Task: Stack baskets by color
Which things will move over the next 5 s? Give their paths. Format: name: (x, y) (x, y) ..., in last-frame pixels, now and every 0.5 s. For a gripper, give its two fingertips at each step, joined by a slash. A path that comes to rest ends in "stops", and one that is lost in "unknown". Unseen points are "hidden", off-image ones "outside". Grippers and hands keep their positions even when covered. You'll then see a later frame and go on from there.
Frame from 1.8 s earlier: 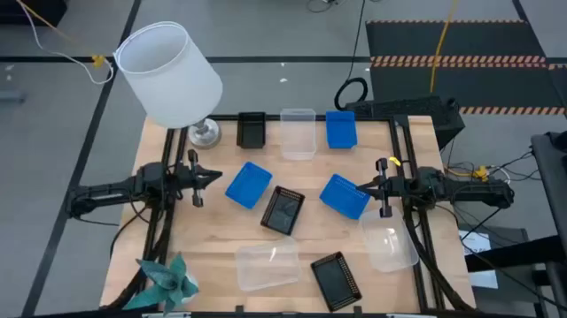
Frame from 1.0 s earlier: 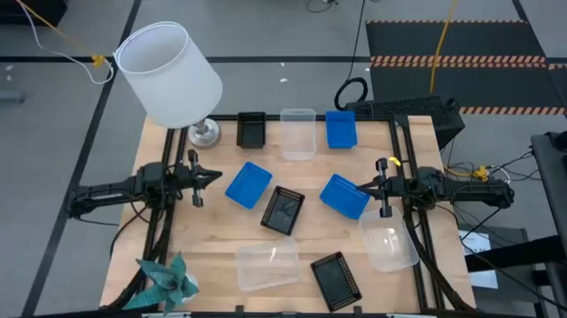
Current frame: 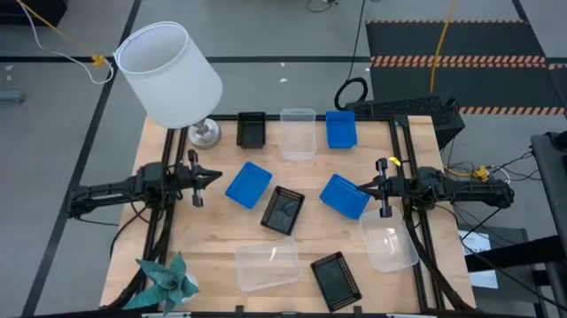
robot's left gripper: (223, 174)/(223, 176) (223, 174)/(223, 176) (223, 174)/(223, 176) (223, 174)/(223, 176) (222, 173)/(222, 175) (222, 173)/(222, 175) (222, 173)/(222, 174) (220, 172)/(220, 174) (222, 172)/(222, 174) (227, 165)/(226, 167) (251, 189)/(250, 191)
robot's right gripper: (355, 191)/(355, 191) (355, 191)/(355, 191) (356, 188)/(356, 188) (358, 180)/(358, 180) (364, 168)/(364, 168) (370, 156)/(370, 156) (369, 155)/(369, 155) (364, 165)/(364, 165) (360, 166)/(360, 166) (360, 166)/(360, 166) (359, 174)/(359, 174)

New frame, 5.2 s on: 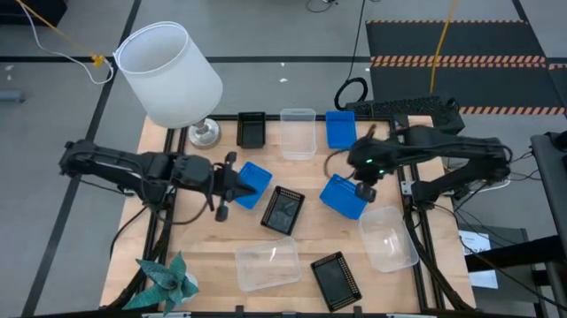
blue plastic basket: (345, 196) (345, 196) (345, 196) (345, 195) (346, 193) (340, 188) (330, 181) (324, 162) (333, 122) (335, 113) (339, 117)
robot's right gripper: (354, 179)/(354, 179) (345, 185)/(346, 184) (350, 196)/(353, 185) (351, 192)/(355, 182) (354, 185)/(356, 182) (345, 182)/(345, 182) (336, 173)/(337, 173) (336, 152)/(336, 152) (347, 117)/(347, 117) (348, 111)/(349, 111) (355, 116)/(355, 116)

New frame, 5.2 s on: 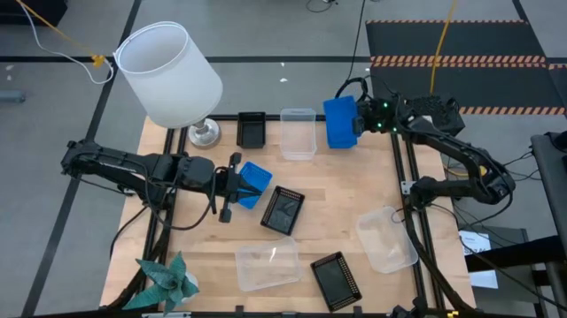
blue plastic basket: (341, 118) (342, 121) (342, 122) (342, 123) (343, 124) (343, 129) stops
robot's left gripper: (262, 192)/(262, 194) (262, 192)/(262, 194) (262, 192)/(262, 194) (262, 192)/(262, 194) (262, 192)/(262, 194) (262, 192)/(262, 194) (262, 192)/(262, 194) (262, 190)/(262, 192) (277, 214)/(275, 224) (276, 230)/(273, 239) (273, 225)/(271, 231)
robot's right gripper: (354, 119)/(354, 119) (354, 121)/(354, 121) (354, 122)/(355, 122) (355, 122)/(355, 122) (355, 123)/(355, 123) (353, 124)/(358, 124) (345, 131)/(350, 129) (336, 161)/(338, 155) (338, 182)/(338, 174) (340, 187)/(339, 180) (342, 194)/(342, 187)

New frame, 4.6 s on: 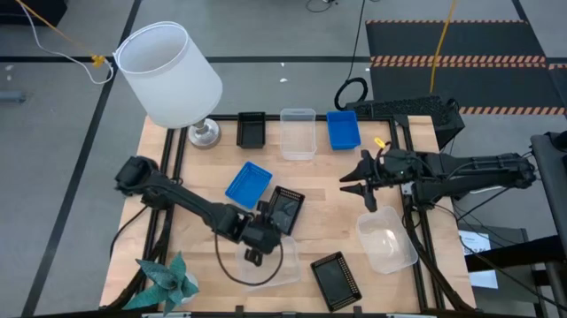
black plastic basket: (283, 210) (283, 210) (283, 210) (283, 210) (283, 204) (282, 189) (276, 171) (266, 151) (256, 130) (253, 126) (252, 126)
robot's left gripper: (276, 227)/(274, 235) (273, 224)/(271, 231) (270, 223)/(268, 231) (272, 222)/(269, 230) (271, 225)/(271, 226) (273, 214)/(273, 214) (258, 176)/(258, 176) (252, 146)/(252, 147) (248, 143)/(248, 144) stops

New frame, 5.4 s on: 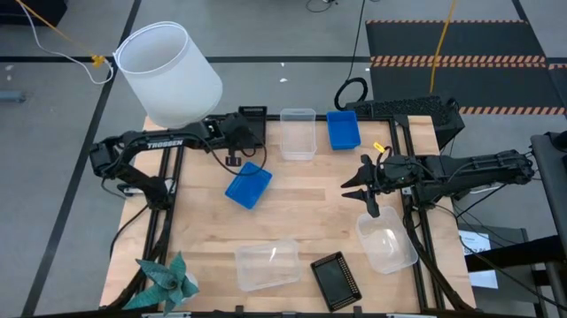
robot's left gripper: (244, 139)/(244, 140) (242, 136)/(242, 138) (245, 137)/(245, 139) (244, 132)/(244, 140) (245, 131)/(247, 140) (257, 154)/(258, 160) (256, 213)/(254, 222) (253, 271)/(247, 285) (264, 286)/(262, 299) (266, 281)/(266, 293) (264, 284)/(264, 287)
robot's right gripper: (342, 195)/(341, 188) (342, 195)/(341, 188) (342, 195)/(341, 188) (342, 195)/(341, 188) (341, 195)/(341, 188) (336, 201)/(335, 194) (331, 209)/(330, 201) stops

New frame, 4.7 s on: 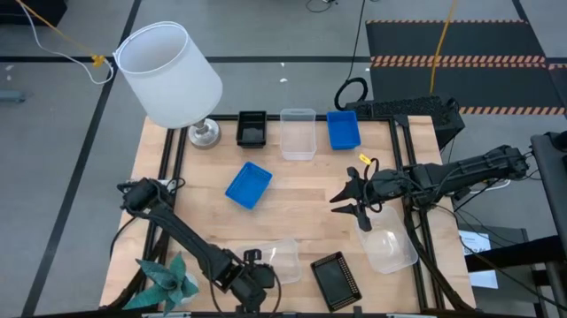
clear plastic container: (268, 264) (268, 264) (268, 263) (270, 259) (278, 242) (289, 222) (292, 217) (293, 217) (300, 207) (308, 180) (305, 138)
robot's left gripper: (266, 281)/(265, 293) (259, 279)/(259, 279) (263, 279)/(262, 291) (262, 280)/(262, 284) (261, 259)/(261, 259) (269, 233)/(269, 233) (272, 229)/(271, 230) (273, 228)/(273, 229) (282, 205)/(281, 215) (268, 211)/(268, 229) (247, 204)/(248, 217)
robot's right gripper: (331, 209)/(330, 201) (329, 215)/(327, 207) (327, 218)/(324, 210) (326, 214)/(324, 206) (318, 232)/(316, 223) (311, 261)/(306, 248) (309, 255)/(304, 242) (308, 247)/(306, 244) (305, 237)/(305, 237) (306, 210)/(306, 210) (292, 167)/(292, 167)

